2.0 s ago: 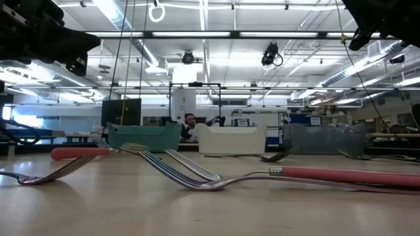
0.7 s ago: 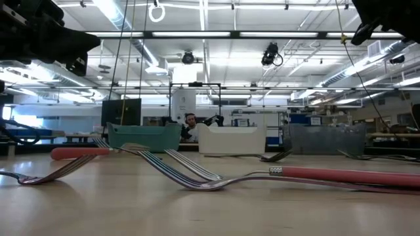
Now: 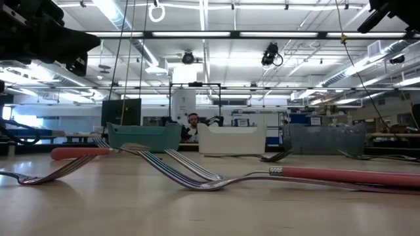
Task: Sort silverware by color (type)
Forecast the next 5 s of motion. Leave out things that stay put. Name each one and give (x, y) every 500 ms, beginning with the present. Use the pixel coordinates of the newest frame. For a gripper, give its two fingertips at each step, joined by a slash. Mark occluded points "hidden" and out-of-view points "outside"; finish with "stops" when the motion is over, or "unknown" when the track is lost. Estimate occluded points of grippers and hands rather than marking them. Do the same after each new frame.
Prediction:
robot's right gripper: outside outside outside outside/(340, 6) (320, 31)/(322, 37) (313, 65)/(315, 71) (322, 79)/(325, 86) (347, 80)/(353, 85) (370, 101)/(380, 103) (378, 119)/(386, 118) (377, 136)/(385, 136)

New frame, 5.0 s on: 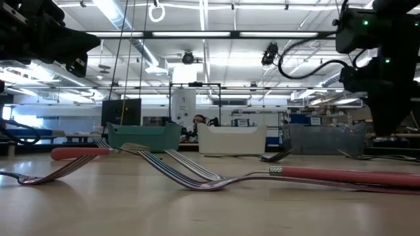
black-handled fork: (381, 157) (381, 157) (381, 157) (382, 156) (383, 155) (369, 141) (335, 109) (318, 105) (321, 122) (321, 131) (322, 141)
robot's right gripper: (377, 136)/(385, 136) (376, 146)/(385, 145) (382, 156)/(390, 154) (385, 160)/(390, 158) (386, 157)/(387, 157) (370, 144)/(370, 144) (323, 102)/(323, 102) (313, 106)/(313, 106) (314, 122)/(314, 122) (315, 131)/(316, 130) (315, 130)/(317, 128)

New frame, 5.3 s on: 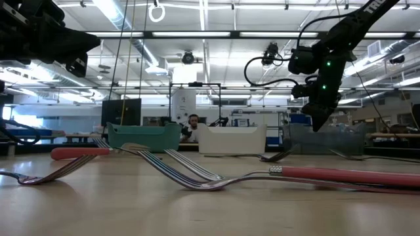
robot's left gripper: (98, 41)/(96, 39) (98, 41)/(96, 39) (98, 41)/(96, 39) (98, 39)/(96, 37) (98, 33)/(96, 31) (98, 29)/(96, 27) (99, 29)/(97, 26) (102, 31)/(101, 28) (102, 34)/(101, 31) (102, 32)/(101, 30) (109, 44)/(108, 40)
robot's right gripper: (314, 131)/(317, 128) (299, 102)/(303, 102) (280, 80)/(283, 83) (249, 29)/(250, 33) (248, 39)/(249, 43) (241, 47)/(243, 51) stops

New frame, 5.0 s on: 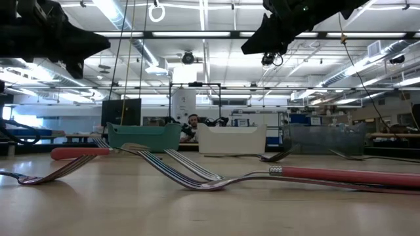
robot's left gripper: (109, 44)/(108, 40) (117, 58)/(117, 53) (122, 56)/(121, 49) (129, 70)/(127, 64) (134, 56)/(130, 49) (160, 44)/(159, 37) (173, 48)/(173, 42) (144, 44)/(140, 36) (77, 59)/(65, 48) (36, 120)/(21, 110) outside
robot's right gripper: (243, 48)/(244, 52) (243, 49)/(244, 51) (243, 49)/(244, 51) (249, 59)/(250, 61) (251, 64)/(252, 64) (271, 61)/(275, 57) (282, 66)/(286, 63) (273, 73)/(277, 74) (262, 68)/(265, 71) (257, 60)/(260, 64) (258, 60)/(261, 63)

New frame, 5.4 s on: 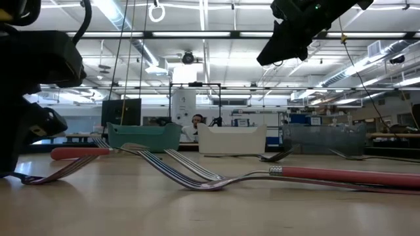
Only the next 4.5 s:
iridescent fork: (26, 178) (35, 172) (42, 170) (49, 167) (56, 164) (59, 163) (62, 161) (81, 146) (110, 123) (136, 100)
robot's left gripper: outside (7, 191)/outside (6, 185)/(6, 185) (53, 147)/(53, 147) (32, 141)/(28, 139) (34, 166)/(24, 162) (38, 187)/(35, 187) (91, 130)/(91, 129) (136, 95)/(136, 95) (139, 103)/(139, 103)
robot's right gripper: (258, 60)/(261, 63) (258, 60)/(261, 63) (257, 58)/(260, 61) (257, 58)/(259, 61) (257, 58)/(259, 61) (257, 58)/(259, 61) (257, 58)/(259, 61) (257, 57)/(259, 61) (255, 56)/(258, 59) (253, 52)/(256, 56)

